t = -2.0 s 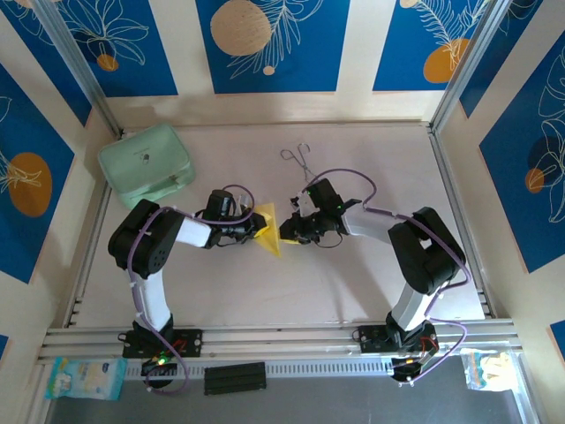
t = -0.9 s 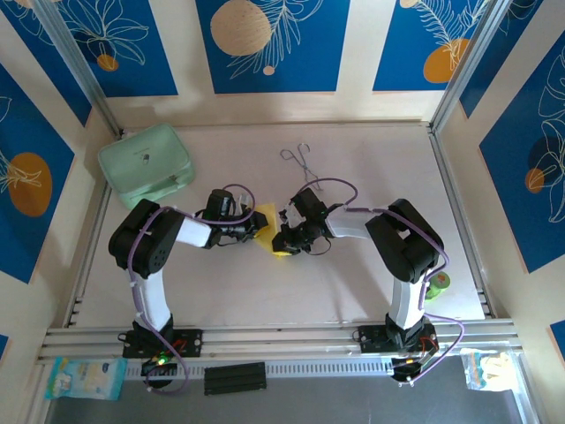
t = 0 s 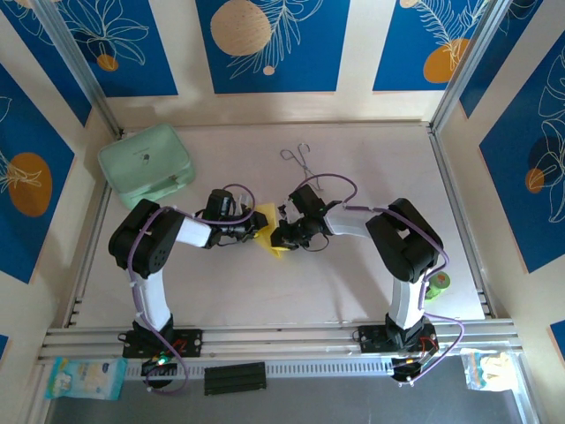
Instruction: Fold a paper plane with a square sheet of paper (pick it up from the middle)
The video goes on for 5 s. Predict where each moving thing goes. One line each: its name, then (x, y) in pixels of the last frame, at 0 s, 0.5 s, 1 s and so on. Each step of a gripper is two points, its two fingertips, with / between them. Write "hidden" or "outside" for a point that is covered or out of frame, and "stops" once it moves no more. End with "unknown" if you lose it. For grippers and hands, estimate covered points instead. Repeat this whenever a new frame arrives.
robot's right gripper: (272, 246)/(275, 247) (273, 248)/(275, 249) (274, 248)/(276, 249) (276, 249)/(278, 250) (277, 251)/(278, 251) (281, 256)/(282, 256) (281, 256)/(282, 256) (274, 250)/(276, 251) (281, 258)/(282, 258) (281, 260)/(283, 260) (290, 264)/(291, 264)

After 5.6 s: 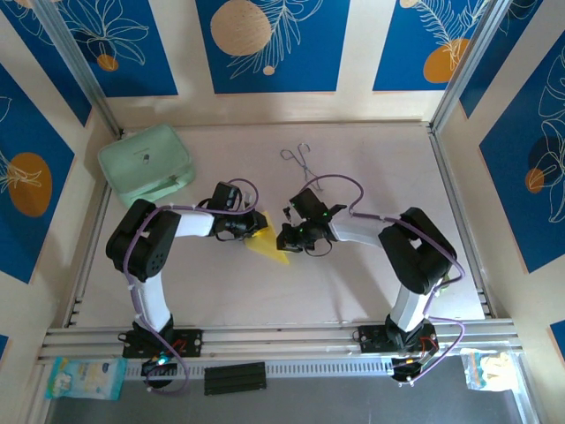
robot's left gripper: (265, 229)/(267, 227) (265, 228)/(267, 226) (270, 228)/(272, 227) (274, 242)/(274, 241) (274, 241)/(274, 241) (274, 241)/(274, 241) (269, 236)/(271, 236) (255, 222)/(257, 221) (242, 213)/(245, 212) (246, 209)/(248, 208) (260, 227)/(261, 227)

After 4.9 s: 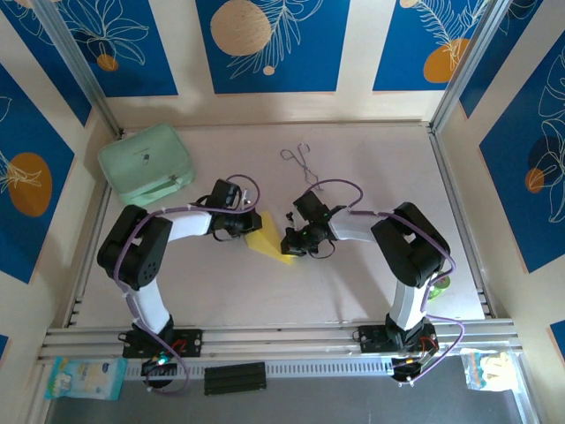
yellow folded paper: (264, 236) (264, 236) (264, 236) (264, 236) (265, 237) (265, 237) (265, 236) (264, 236) (264, 236) (263, 235) (262, 224)
robot's left gripper: (261, 226)/(262, 226) (260, 228)/(260, 228) (259, 228)/(259, 228) (258, 228)/(258, 228) (258, 228)/(258, 228) (258, 228)/(258, 228) (258, 227)/(261, 225) (225, 215)/(241, 204) (213, 227)/(232, 210) (217, 226)/(236, 209) (232, 217)/(247, 201)
robot's right gripper: (285, 253)/(285, 253) (273, 235)/(273, 235) (273, 244)/(273, 245) (279, 248)/(279, 248) (286, 254)/(286, 254) (291, 260)/(291, 260) (296, 258)/(298, 258) (274, 224)/(281, 226) (268, 222)/(273, 223) (268, 225)/(270, 226) (268, 209)/(268, 209)

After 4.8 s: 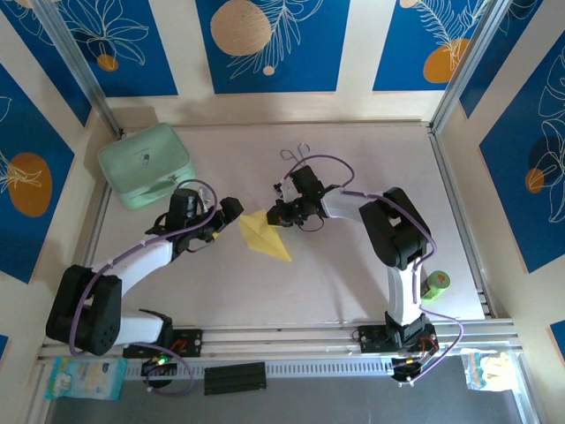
yellow folded paper: (262, 234) (261, 209) (261, 209) (260, 209) (258, 210) (249, 206) (237, 207) (235, 212) (247, 219) (258, 222) (259, 222)
robot's left gripper: (223, 225)/(241, 208) (249, 210)/(260, 199) (265, 209)/(271, 203) (266, 205)/(269, 203) (267, 205)/(268, 204) (251, 199)/(253, 199) (232, 205)/(234, 206) (243, 214)/(245, 216) (251, 219)/(256, 223) (278, 239)/(289, 241) (258, 230)/(269, 229)
robot's right gripper: (268, 222)/(268, 222) (266, 195)/(266, 195) (268, 194)/(268, 194) (270, 194)/(270, 195) (275, 190)/(279, 195) (307, 183)/(319, 189) (321, 192)/(335, 197) (329, 195)/(343, 201) (329, 196)/(343, 203) (331, 198)/(345, 205) (322, 203)/(336, 211)

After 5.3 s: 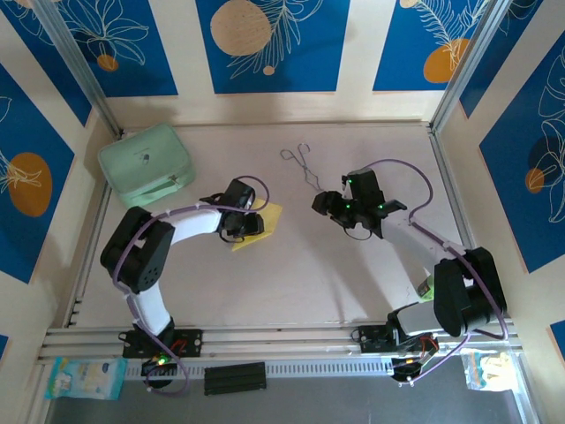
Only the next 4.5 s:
yellow folded paper: (260, 223) (274, 227) (279, 230) stops
robot's left gripper: (250, 231)/(260, 229) (260, 232)/(267, 230) (277, 241)/(282, 240) (270, 240)/(274, 239) stops
robot's right gripper: (316, 206)/(330, 213) (309, 209)/(322, 216) (292, 232)/(296, 234) (289, 238)/(292, 240) (294, 228)/(301, 234) (292, 243)/(299, 249) (290, 241)/(295, 246) (291, 237)/(295, 241) (293, 244)/(297, 248) (291, 242)/(295, 247)

